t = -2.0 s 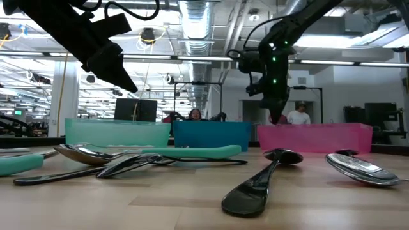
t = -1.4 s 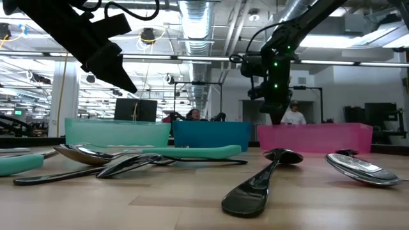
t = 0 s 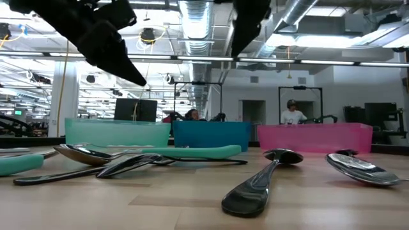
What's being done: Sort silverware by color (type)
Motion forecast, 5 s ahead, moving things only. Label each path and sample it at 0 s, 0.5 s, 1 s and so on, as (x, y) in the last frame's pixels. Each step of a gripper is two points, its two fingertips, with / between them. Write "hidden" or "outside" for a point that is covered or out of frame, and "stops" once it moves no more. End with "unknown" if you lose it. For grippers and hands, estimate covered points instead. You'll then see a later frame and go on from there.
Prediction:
robot's left gripper: (144, 83)/(144, 83) (149, 82)/(149, 82) (152, 89)/(152, 89) (152, 84)/(149, 83) (70, 98)/(44, 91) (22, 114)/outside (12, 116)/outside (15, 114)/outside (18, 124)/outside (7, 128)/outside outside
robot's right gripper: (235, 49)/(235, 56) (255, 26)/(248, 40) (224, 68)/(219, 76) (208, 82)/(207, 89) (208, 85)/(207, 91) (208, 86)/(208, 92) (206, 87)/(206, 93) stops

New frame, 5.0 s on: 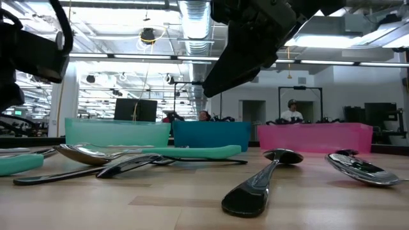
spoon with mint green handle: (26, 155) (37, 126) (49, 96) (74, 44) (79, 22) (100, 1) (123, 4) (137, 4) (148, 7) (155, 13) (158, 16)
robot's left gripper: outside outside (40, 112)/(40, 112) (97, 26)/(96, 26) outside outside outside outside outside outside outside
robot's right gripper: (205, 89)/(207, 94) (205, 89)/(206, 95) (189, 76)/(194, 83) (162, 40)/(169, 50) (157, 24)/(163, 33) outside outside outside outside outside outside/(155, 5)

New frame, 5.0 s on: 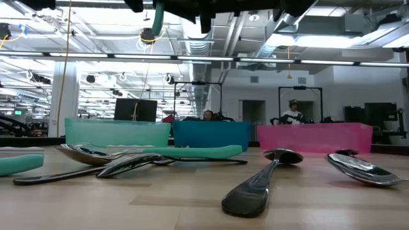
spoon with mint green handle: (158, 16) (160, 16) (175, 32) (158, 51) (134, 75) (131, 97) hidden hidden hidden hidden hidden
robot's left gripper: outside outside (136, 20)/(135, 9) (122, 47)/(120, 36) (99, 68)/(97, 58) (94, 68)/(93, 57) (96, 68)/(95, 57) (96, 68)/(95, 58) (97, 68)/(96, 58) (97, 68)/(96, 57) (97, 73)/(96, 64)
robot's right gripper: outside/(155, 5) outside/(158, 3) (174, 41)/(178, 44) (157, 65)/(161, 65) (134, 87)/(138, 86) (134, 109)/(137, 107) (139, 123)/(142, 122) (139, 126)/(142, 125) (138, 126)/(147, 123) (167, 47)/(173, 47) outside/(243, 6)

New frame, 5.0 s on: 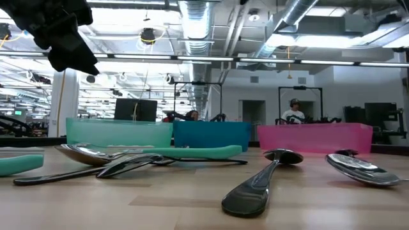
black metal spoon: (347, 154) (347, 154) (347, 154) (347, 154) (347, 154) (348, 155) (343, 150) (333, 141) (295, 113) (235, 64) (214, 46)
robot's left gripper: (97, 73)/(96, 64) (96, 75)/(94, 66) (98, 73)/(96, 64) (103, 69)/(101, 60) (103, 69)/(101, 60) (103, 69)/(101, 60) (103, 69)/(101, 60) (103, 69)/(101, 60) (103, 69)/(101, 60) (103, 69)/(101, 60) (106, 68)/(104, 61)
robot's right gripper: outside/(243, 6) (306, 61)/(302, 61) (334, 129)/(348, 123) (342, 123)/(367, 122) (340, 146)/(366, 144) (340, 163)/(361, 164) (349, 162)/(350, 162) (328, 148)/(330, 148) (287, 118)/(287, 118) (211, 50)/(211, 51) (205, 44)/(205, 45)

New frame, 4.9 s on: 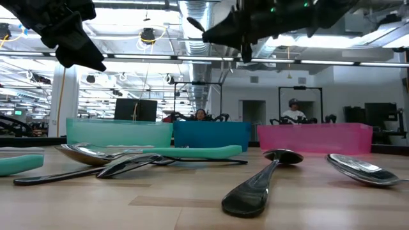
black metal spoon: (212, 37) (219, 72) (215, 100) hidden hidden hidden hidden hidden hidden hidden hidden
robot's right gripper: (203, 38)/(203, 38) (218, 66)/(218, 66) (211, 97)/(212, 97) (210, 127)/(211, 127) (216, 141)/(217, 141) (215, 141)/(217, 141) (211, 138)/(218, 138) (195, 90)/(201, 94) outside outside outside

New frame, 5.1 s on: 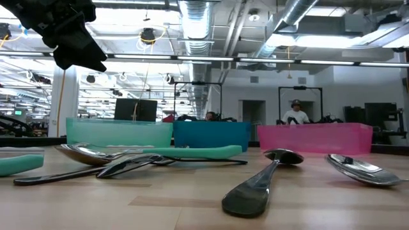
black metal spoon: (259, 183) (259, 183) (259, 183) (259, 183) (259, 183) (251, 180) (246, 177) (246, 177) (232, 174) (227, 171) (233, 169)
robot's right gripper: outside outside outside outside/(292, 13) (354, 109)/(325, 117) (306, 154)/(276, 150) (294, 132)/(262, 132) (272, 133)/(237, 131) (270, 163)/(235, 156) (271, 178)/(243, 170) (259, 176)/(252, 174)

